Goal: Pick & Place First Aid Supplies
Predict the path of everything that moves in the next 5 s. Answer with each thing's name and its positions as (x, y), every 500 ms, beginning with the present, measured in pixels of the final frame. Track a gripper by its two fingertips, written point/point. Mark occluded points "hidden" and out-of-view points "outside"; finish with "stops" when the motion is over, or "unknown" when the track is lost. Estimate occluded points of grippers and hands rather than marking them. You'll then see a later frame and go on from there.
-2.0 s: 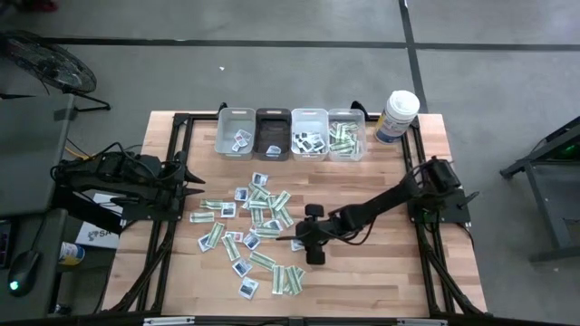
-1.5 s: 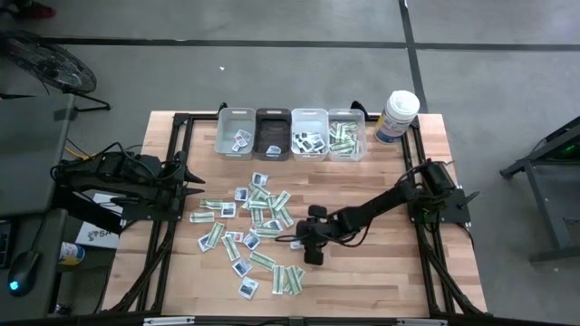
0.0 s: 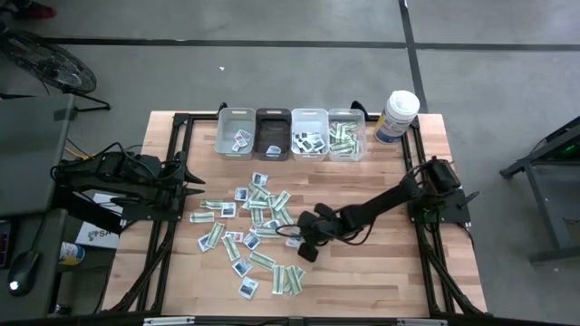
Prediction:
small blue and white packet: (295, 241) (287, 232) (284, 200) (291, 163) (300, 149) (305, 141) stops
robot's right gripper: (301, 234)/(301, 234) (293, 233)/(293, 233) (292, 198)/(292, 198) (300, 159)/(300, 159) (315, 143)/(315, 143) (317, 142)/(317, 142) (310, 145)/(316, 143) (299, 187)/(303, 182) (308, 236)/(311, 230) (298, 278)/(298, 270) (301, 266)/(299, 257)

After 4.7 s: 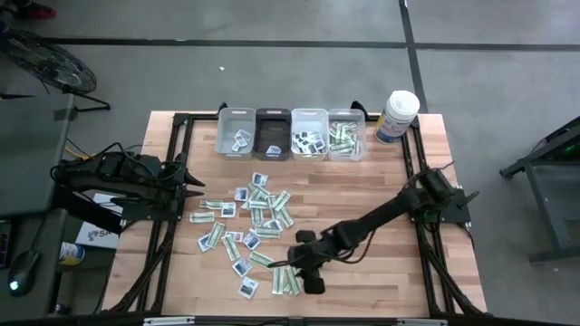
green wrapped bandage: (294, 280) (294, 280) (294, 280) (292, 279) (289, 278) (286, 277) (284, 276) (284, 276) (284, 276) (280, 272) (280, 272)
green wrapped bandage: (293, 280) (293, 280) (293, 280) (291, 279) (288, 278) (285, 277) (283, 276) stops
green wrapped bandage: (278, 280) (278, 280) (278, 280) (277, 279) (274, 277) (271, 275) (269, 273) stops
robot's right gripper: (296, 277)/(295, 268) (302, 272)/(299, 263) (296, 278)/(292, 270) (295, 283)/(290, 273) (291, 276)/(289, 267) (288, 277)/(286, 271) (283, 277)/(282, 272) (287, 276)/(285, 269) (284, 275)/(281, 267) (281, 268)/(280, 264) (281, 268)/(281, 268)

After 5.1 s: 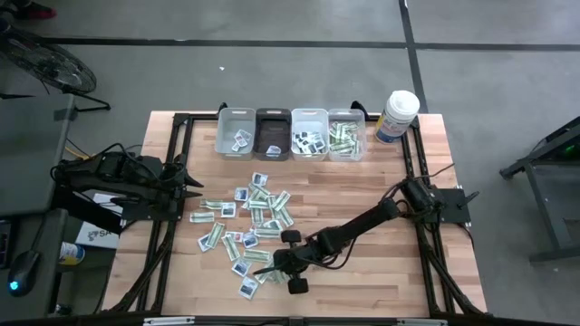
green wrapped bandage: (280, 272) (277, 264) (276, 242) (289, 202) hidden hidden (354, 132) (346, 133) (344, 135) stops
robot's left gripper: (204, 187)/(203, 195) (204, 187)/(203, 195) (204, 187)/(203, 195) (204, 187)/(203, 194) (204, 186)/(203, 193) (204, 184)/(204, 191) (205, 181)/(204, 189) (204, 175)/(205, 182) stops
robot's right gripper: (279, 268)/(279, 268) (278, 264)/(278, 264) (276, 239)/(276, 239) (302, 203)/(302, 203) (345, 181)/(345, 181) (360, 152)/(360, 152) (357, 131)/(357, 131) (347, 130)/(347, 130) (345, 131)/(345, 131) (343, 133)/(346, 129) (328, 151)/(330, 145)

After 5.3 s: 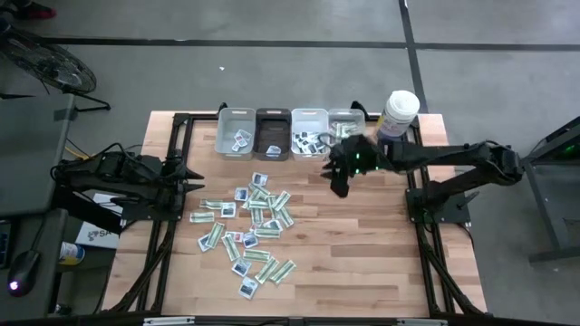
green wrapped bandage: (212, 204) (212, 204) (212, 204) (212, 204) (212, 204) (212, 204) (212, 204) (213, 204) (214, 204) (221, 199) (239, 188)
robot's left gripper: (205, 179)/(205, 186) (204, 187)/(203, 194) (209, 194)/(207, 201) (206, 197)/(205, 207) (202, 197)/(210, 208) (201, 199)/(211, 205) (199, 199)/(210, 204) (196, 203)/(207, 207) (199, 206)/(205, 208) (212, 202)/(212, 203) (232, 191)/(232, 191)
robot's right gripper: (321, 174)/(323, 168) (319, 209)/(321, 203) (309, 232)/(311, 225) (311, 222)/(313, 216) (310, 223)/(313, 217) (306, 227)/(308, 220) (304, 233)/(305, 225) (305, 235)/(306, 228) (305, 235)/(305, 227) (305, 233)/(305, 225) (297, 226)/(298, 219)

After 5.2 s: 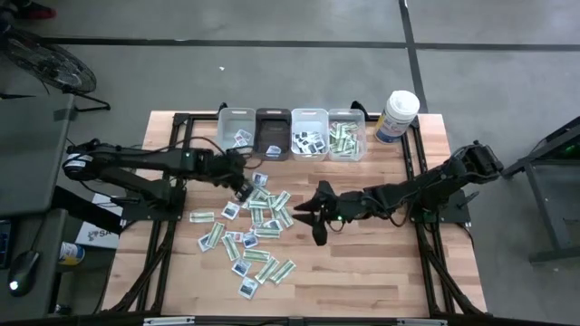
green wrapped bandage: (246, 184) (271, 163) (278, 160) (283, 161) (287, 162) (288, 164) (297, 158) (330, 138) (343, 133) (343, 136) (344, 140)
robot's left gripper: (248, 179)/(248, 179) (269, 159)/(269, 159) (276, 156)/(276, 156) (282, 155)/(282, 155) (282, 156)/(282, 156) (280, 161)/(280, 164) (256, 151)/(258, 161) (240, 148)/(242, 158) (241, 168)/(240, 178) (240, 189)/(238, 199) (238, 190)/(236, 201)
robot's right gripper: (293, 217)/(295, 210) (287, 191)/(290, 183) (287, 176)/(292, 164) (286, 172)/(291, 160) (288, 166)/(291, 162) (289, 166)/(289, 166) (299, 161)/(299, 161) (332, 138)/(332, 138) (348, 125)/(348, 125) (348, 129)/(348, 129) (344, 134)/(348, 133)

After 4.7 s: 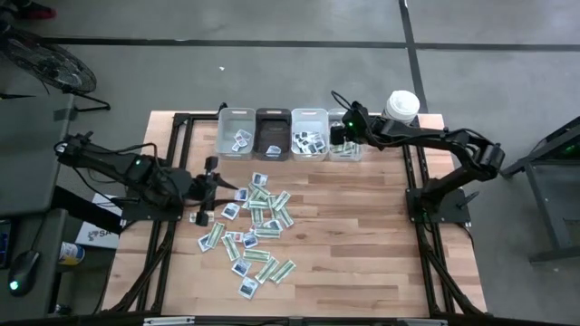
robot's left gripper: (238, 189)/(237, 200) (233, 189)/(231, 199) (224, 188)/(223, 198) (228, 192)/(227, 202) (251, 208)/(248, 216) (270, 207)/(266, 215) (276, 202)/(272, 209) (277, 201)/(272, 208) (276, 203)/(271, 210) stops
robot's right gripper: (347, 131)/(347, 131) (340, 135)/(346, 134) (315, 148)/(320, 144) (308, 176)/(311, 169) (318, 175)/(323, 170) (324, 169)/(328, 163) stops

